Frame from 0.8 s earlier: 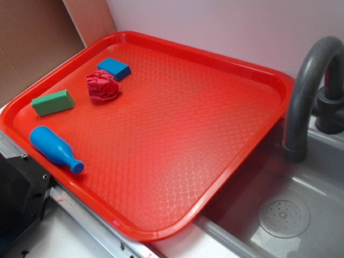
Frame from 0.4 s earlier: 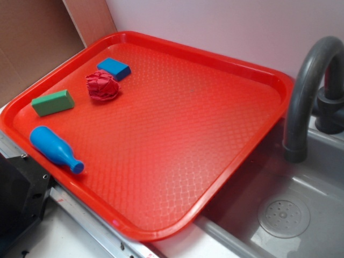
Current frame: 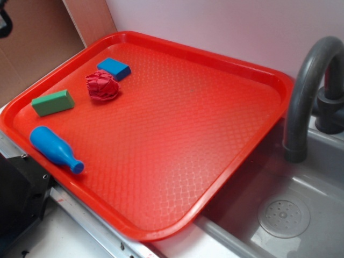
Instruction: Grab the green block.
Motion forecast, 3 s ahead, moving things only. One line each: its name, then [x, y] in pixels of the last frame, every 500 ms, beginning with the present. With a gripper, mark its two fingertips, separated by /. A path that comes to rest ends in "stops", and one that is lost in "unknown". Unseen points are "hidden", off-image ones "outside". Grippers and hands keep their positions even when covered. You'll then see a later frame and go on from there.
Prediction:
green block: [53, 103] [53, 103] [53, 103] [53, 103] [53, 103] [52, 107] [41, 92]
robot's right gripper: outside/[8, 26] [18, 34]/[24, 58] [33, 60]/[39, 84] [36, 73]/[41, 98] [58, 98]/[58, 121] [71, 109]/[68, 126] [56, 103]/[56, 117]

